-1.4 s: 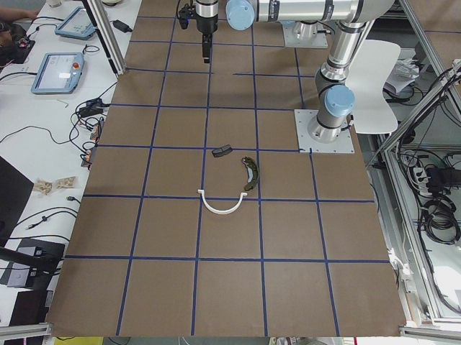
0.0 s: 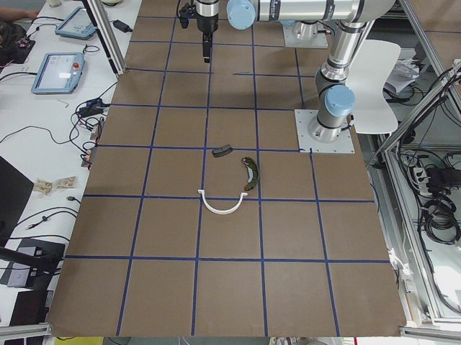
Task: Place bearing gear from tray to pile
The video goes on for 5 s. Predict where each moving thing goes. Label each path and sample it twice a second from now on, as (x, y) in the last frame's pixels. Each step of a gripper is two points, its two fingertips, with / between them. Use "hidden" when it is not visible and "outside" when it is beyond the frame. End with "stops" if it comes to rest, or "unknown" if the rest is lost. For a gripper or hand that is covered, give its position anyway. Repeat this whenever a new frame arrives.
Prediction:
robot's left gripper: (207, 63)/(208, 48) (207, 63)/(208, 48) (207, 63)/(209, 48) (207, 63)/(208, 49) (207, 63)/(209, 49) (207, 64)/(209, 49) (207, 65)/(208, 50) (213, 64)/(214, 50) (220, 67)/(221, 54) (220, 79)/(220, 66) (219, 83)/(219, 72)
robot's right gripper: outside outside outside (230, 17)/(229, 15) (219, 54)/(219, 52) (219, 70)/(220, 67) (212, 49)/(213, 42) (210, 11)/(211, 4) outside outside outside

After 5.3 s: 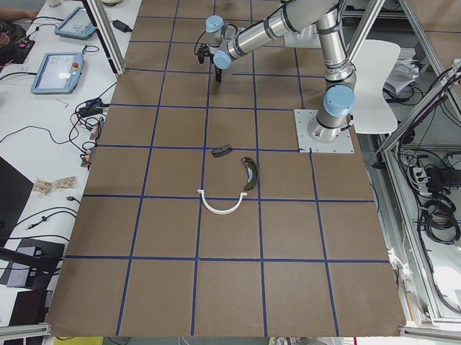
small black bearing gear: (219, 80) (213, 94) (207, 107) (201, 120) (206, 151) (213, 163) (220, 172) stops
robot's left gripper: (220, 83)/(220, 75) (218, 79)/(218, 75) (210, 87)/(211, 83) (205, 122)/(206, 118) (210, 152)/(212, 147) (217, 169)/(218, 163) (215, 174)/(216, 163) (210, 146)/(213, 129) (211, 118)/(214, 102) (208, 102)/(213, 87) (208, 99)/(212, 84)
robot's right gripper: outside outside outside outside outside outside outside (222, 0)/outside (214, 41)/(215, 38) (211, 71)/(212, 69) (207, 70)/(210, 61)

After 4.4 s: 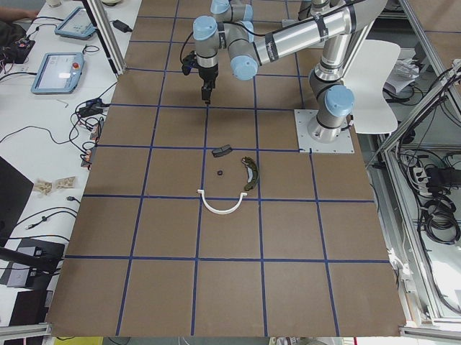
small black bearing gear: hidden hidden hidden hidden (208, 76) (208, 76) (208, 75) (202, 92) (196, 108) (198, 129) (206, 153)
robot's left gripper: (209, 104)/(213, 89) (208, 100)/(212, 86) (208, 87)/(210, 73) (208, 74)/(210, 62) (208, 76)/(209, 65) (209, 78)/(209, 68) (209, 77)/(209, 72) (205, 77)/(206, 74) (195, 100)/(195, 96) (201, 136)/(202, 132) (210, 161)/(211, 157)
robot's right gripper: (211, 68)/(212, 65) (209, 73)/(212, 67) (202, 44)/(205, 34) (209, 3)/outside (225, 0)/outside outside outside outside stops

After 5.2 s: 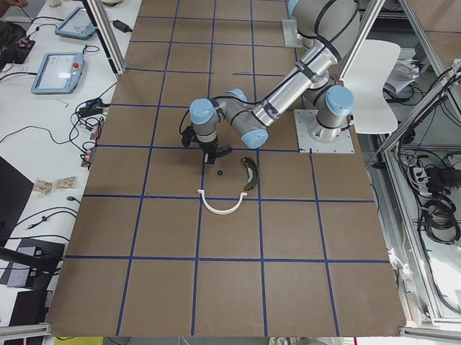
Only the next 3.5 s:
small black bearing gear: (210, 162) (215, 165) (221, 167) stops
robot's left gripper: (213, 163)/(214, 159) (219, 166)/(220, 162) (222, 169)/(224, 164) (220, 170)/(223, 158) (214, 139)/(219, 125) (208, 79)/(212, 66) (214, 61)/(216, 48) (214, 57)/(216, 43)

